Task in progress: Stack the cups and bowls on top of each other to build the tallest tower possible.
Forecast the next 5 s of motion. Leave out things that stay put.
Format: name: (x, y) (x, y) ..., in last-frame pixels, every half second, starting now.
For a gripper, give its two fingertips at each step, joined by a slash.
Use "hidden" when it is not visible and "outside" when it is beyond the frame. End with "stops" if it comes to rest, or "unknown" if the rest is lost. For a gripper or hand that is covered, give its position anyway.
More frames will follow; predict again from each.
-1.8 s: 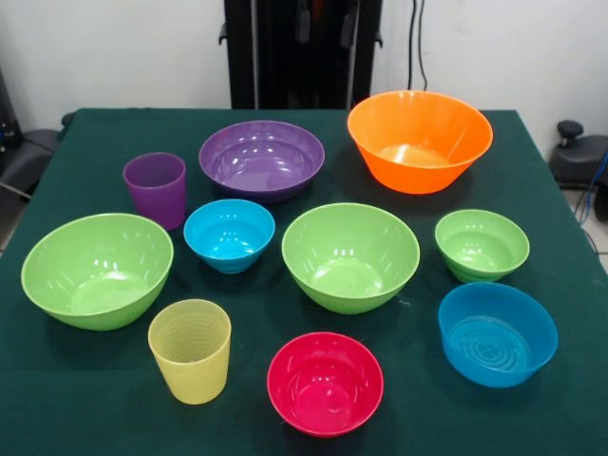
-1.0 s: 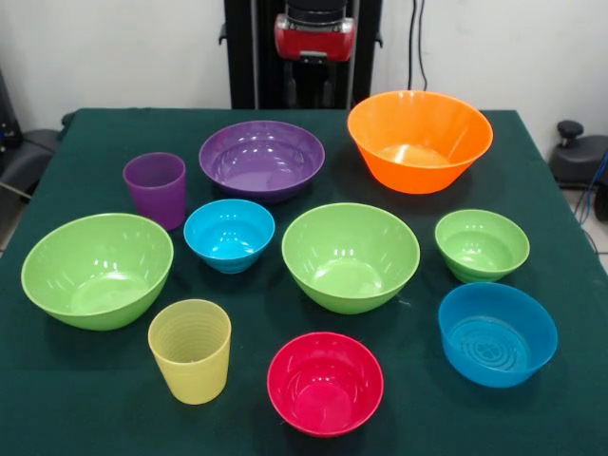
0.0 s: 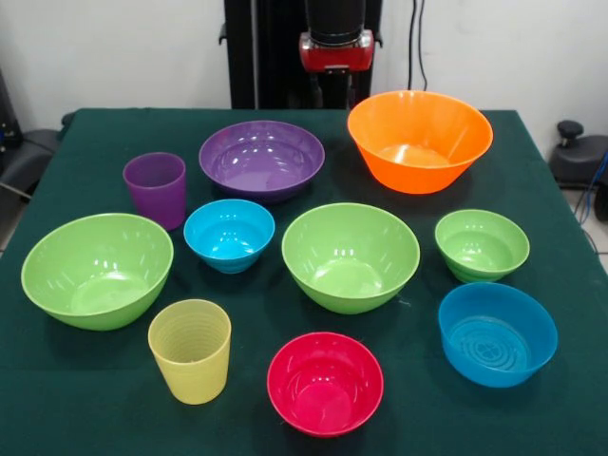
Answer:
shallow purple bowl: (261, 162) (261, 162) (261, 162) (261, 162) (257, 164) (252, 167) (246, 169) stops
gripper: (353, 106)/(327, 107) (360, 107)/(334, 109) (365, 112)/(338, 114) (354, 126)/(327, 127) (349, 137)/(322, 139) (348, 149)/(321, 152) (344, 147)/(317, 149) (337, 133)/(308, 135) (336, 127)/(307, 129) (334, 138)/(305, 141) (327, 154)/(297, 157)

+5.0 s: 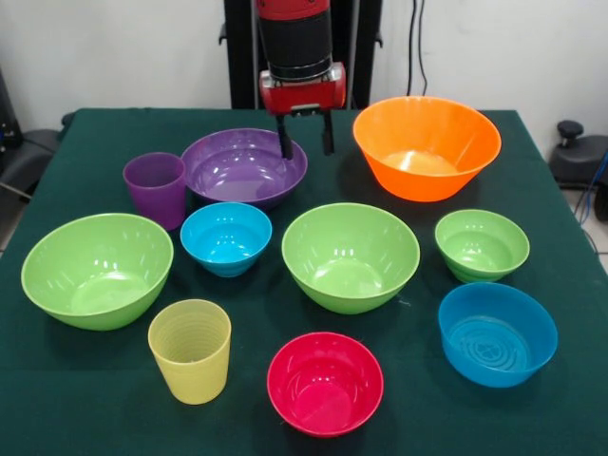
shallow purple bowl: (243, 170) (243, 170) (249, 167) (257, 164) (259, 164) (252, 170) (243, 176) (237, 168) (243, 140) (274, 109) (311, 83)
small glossy blue bowl: (226, 238) (226, 238) (226, 238) (226, 238) (226, 238) (223, 242) (221, 255) (221, 265) stops
gripper: (328, 153)/(298, 156) (321, 169)/(292, 173) (325, 177)/(298, 181) (326, 179)/(306, 183) (326, 180)/(307, 183) (324, 179)/(309, 182) (306, 158)/(305, 159) (292, 140)/(292, 140) (300, 111)/(300, 111) (344, 72)/(344, 72) (385, 43)/(385, 43)

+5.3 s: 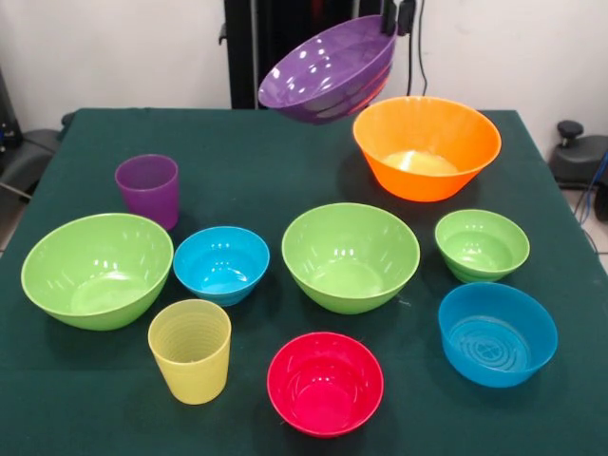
shallow purple bowl: (330, 70) (348, 62) (373, 53) (396, 46) (401, 47) (405, 54) (411, 64) (414, 117) (427, 150) stops
gripper: (398, 35)/(398, 35) (415, 28)/(415, 28) (439, 21)/(439, 21) (467, 13)/(467, 13) (468, 16)/(468, 16) (472, 24)/(472, 24) (483, 22)/(483, 22) (499, 22)/(467, 20) (501, 22)/(467, 19) (477, 39)/(442, 35) (439, 80)/(405, 76)

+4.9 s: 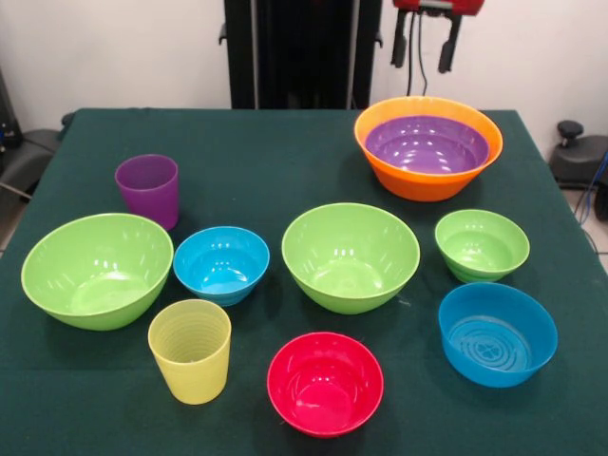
gripper: (441, 73)/(407, 68) (481, 96)/(444, 93) (558, 107)/(521, 107) (594, 156)/(553, 156) outside/(575, 214) outside/(579, 244) (606, 250)/(560, 248) (588, 250)/(539, 246) (573, 252)/(526, 249) (546, 262)/(501, 259) (517, 263)/(474, 260)

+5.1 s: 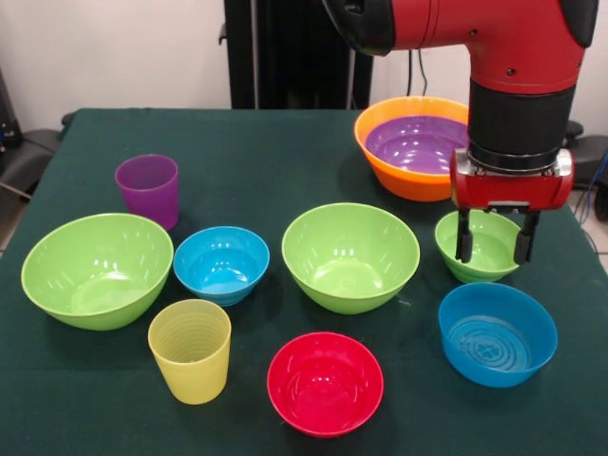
small green bowl: (481, 246) (481, 246) (481, 246) (481, 246) (481, 246) (481, 246) (481, 246) (481, 247) (482, 251) (481, 254) (480, 231)
gripper: (516, 263)/(473, 261) (524, 273)/(482, 273) (524, 267)/(484, 268) (525, 236)/(486, 237) (543, 222)/(505, 224) (552, 224)/(513, 227) (551, 246)/(513, 249) (538, 263)/(503, 267) (529, 275)/(505, 278) (525, 277)/(509, 278) (524, 269)/(518, 270)

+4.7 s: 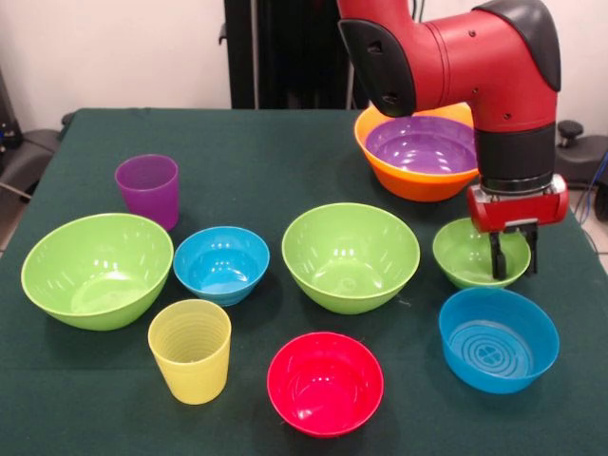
small green bowl: (481, 255) (480, 215) (483, 175) (481, 134) (450, 108) (420, 99) (410, 86) (428, 106) (431, 141) (415, 150) (415, 150)
translucent blue bowl: (498, 340) (501, 347) stops
gripper: (526, 277)/(509, 278) (523, 255)/(523, 255) (527, 199)/(527, 199) (540, 154)/(540, 154) (504, 123)/(504, 123) (467, 115)/(467, 115) (453, 100)/(453, 100) (452, 89)/(452, 89) (470, 88)/(435, 90) (477, 86)/(443, 89) (497, 85)/(463, 88)

